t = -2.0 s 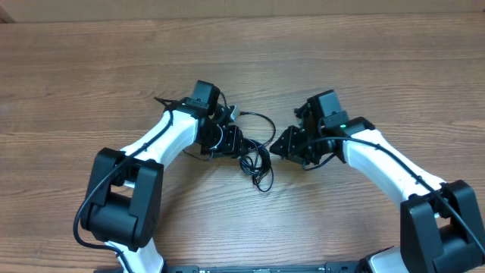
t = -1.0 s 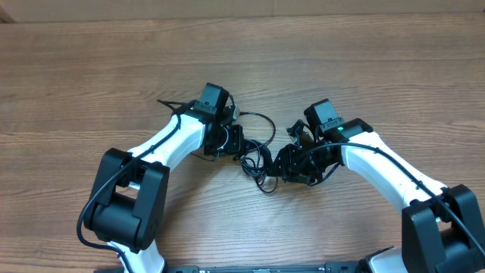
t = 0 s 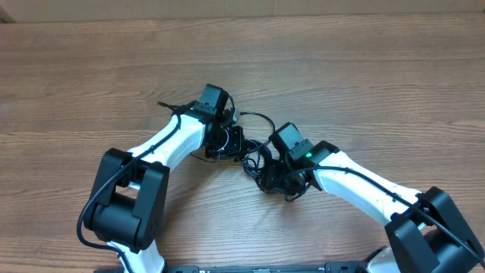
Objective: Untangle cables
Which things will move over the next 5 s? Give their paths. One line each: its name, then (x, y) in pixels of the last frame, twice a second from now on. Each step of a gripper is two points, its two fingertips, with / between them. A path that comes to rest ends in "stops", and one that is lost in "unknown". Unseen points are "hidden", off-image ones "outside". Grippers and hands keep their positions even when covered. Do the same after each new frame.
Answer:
tangled black cables: (257, 153) (257, 152) (257, 152) (257, 152) (257, 152) (259, 152) (257, 149) (255, 146) (252, 142) stops
robot's left gripper: (240, 154)/(246, 153) (242, 154)/(247, 153) (243, 154)/(246, 154) (244, 153)/(245, 152) (247, 153)/(247, 153) (247, 152)/(247, 152) (254, 143)/(254, 143) (250, 141)/(250, 141) (233, 140)/(233, 140) stops
robot's right gripper: (263, 185)/(272, 188) (264, 177)/(272, 179) (265, 176)/(271, 179) (263, 176)/(270, 179) (263, 176)/(268, 178) (265, 177)/(265, 177) (261, 170)/(261, 170) (271, 166)/(271, 166) (294, 174)/(294, 174) (280, 174)/(300, 179) (250, 176)/(275, 168)

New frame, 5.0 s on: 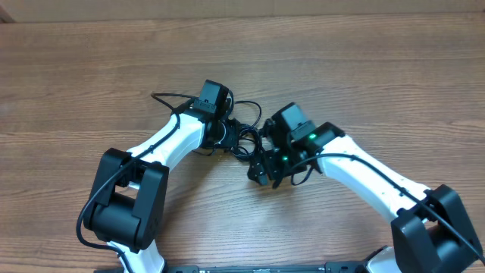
tangled black cables: (249, 140) (243, 138) (250, 139) (247, 138) (243, 138) (239, 137) (239, 135) (242, 137) (245, 138) (242, 143) (242, 145)
robot's left gripper: (231, 140)/(231, 140) (227, 138)/(227, 138) (236, 136)/(236, 136) (228, 135)/(229, 135) (217, 134)/(217, 134) (226, 134)/(226, 134) (226, 126)/(226, 126) (231, 125)/(231, 125) (230, 127)/(230, 127) (213, 132)/(226, 126) (214, 141)/(225, 136)
robot's right gripper: (250, 176)/(275, 168) (257, 174)/(257, 174) (267, 164)/(267, 164) (276, 172)/(298, 170) (253, 164)/(278, 159) (254, 163)/(256, 162) (266, 163)/(266, 163) (291, 161)/(291, 161) (314, 150)/(314, 150) (291, 153)/(291, 153) (279, 156)/(279, 156)

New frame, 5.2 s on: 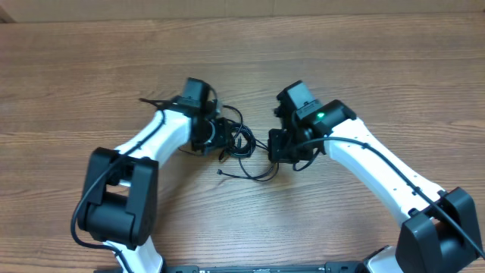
tangled black cables: (242, 146) (240, 144) (237, 140) (239, 140) (242, 143) (241, 148) (236, 149) (229, 153) (224, 159) (225, 160) (229, 163)
robot's left gripper: (222, 145)/(233, 142) (230, 142)/(230, 142) (235, 143)/(235, 143) (236, 139)/(237, 139) (234, 134)/(234, 134) (227, 133)/(227, 133) (223, 128)/(223, 128) (217, 137)/(217, 137) (197, 151)/(208, 148) (195, 131)/(212, 128) (207, 146)/(207, 146)
robot's right gripper: (271, 158)/(271, 158) (249, 167)/(257, 165) (242, 160)/(252, 156) (247, 163)/(261, 158) (272, 177)/(289, 171) (271, 195)/(271, 195) (259, 223)/(259, 223) (266, 187)/(266, 187) (268, 165)/(268, 165) (274, 157)/(274, 157) (272, 153)/(276, 154)

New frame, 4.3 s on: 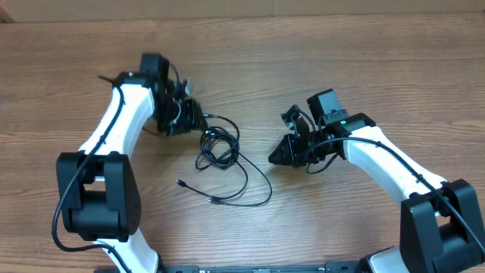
tangled black cables: (223, 159) (227, 162) (232, 166) (235, 169) (231, 172) (230, 172) (239, 162) (243, 157) (240, 158) (239, 163) (242, 172)
robot's left gripper: (192, 128)/(207, 124) (202, 146)/(215, 145) (224, 147)/(224, 147) (224, 154)/(224, 154) (221, 157)/(221, 157) (221, 156)/(221, 156) (228, 142)/(228, 142) (238, 135)/(239, 135) (232, 133)/(232, 133) (232, 134)/(232, 134) (244, 156)/(244, 156)
robot's right gripper: (272, 160)/(272, 160) (274, 156)/(276, 156) (269, 140)/(278, 142) (277, 132)/(286, 136) (258, 133)/(268, 135) (248, 142)/(250, 143) (265, 129)/(265, 129) (252, 137)/(252, 137) (247, 155)/(249, 155) (262, 141)/(277, 143) (279, 128)/(290, 131)

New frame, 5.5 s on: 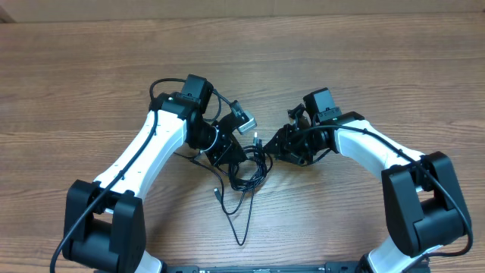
tangled black cables: (242, 177) (242, 177) (244, 177) (244, 177) (244, 177) (245, 177) (246, 176) (252, 176) (254, 174) (255, 173) (256, 171)
robot's left gripper: (244, 158)/(245, 158) (244, 158)/(245, 158) (248, 159)/(248, 159) (248, 159)/(248, 159) (248, 160)/(248, 160) (249, 160)/(249, 160) (248, 157)/(248, 157) (255, 157)/(255, 157) (256, 157)/(256, 157) (256, 157)/(256, 157) (259, 141)/(259, 141)
robot's right gripper: (266, 151)/(274, 155) (261, 159)/(270, 164) (262, 153)/(269, 156) (264, 166)/(269, 168) (264, 156)/(268, 158) (269, 158)/(269, 158) (272, 154)/(280, 158) (270, 158)/(276, 162) (275, 154)/(279, 156) (279, 155)/(279, 155) (286, 139)/(286, 139)

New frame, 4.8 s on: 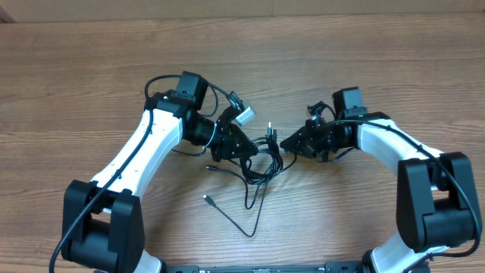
tangled black cables: (256, 171) (257, 170) (257, 168) (252, 168) (243, 168) (253, 172) (262, 177) (265, 175) (268, 174) (257, 167) (248, 162)
robot's left gripper: (257, 151)/(257, 151) (255, 139)/(255, 139) (256, 142)/(256, 142) (252, 142)/(252, 142) (245, 141)/(245, 141) (238, 144)/(238, 144) (242, 151)/(242, 151) (246, 152)/(247, 152) (245, 144)/(245, 143) (238, 135)/(239, 135) (237, 132)/(237, 132)
robot's right gripper: (284, 146)/(284, 146) (298, 125)/(298, 125) (292, 131)/(292, 131) (285, 137)/(285, 137) (259, 151)/(268, 154) (256, 153)/(271, 153) (238, 172)/(249, 166) (234, 178)/(244, 171) (231, 164)/(231, 164) (260, 135)/(260, 135) (259, 143)/(263, 146)

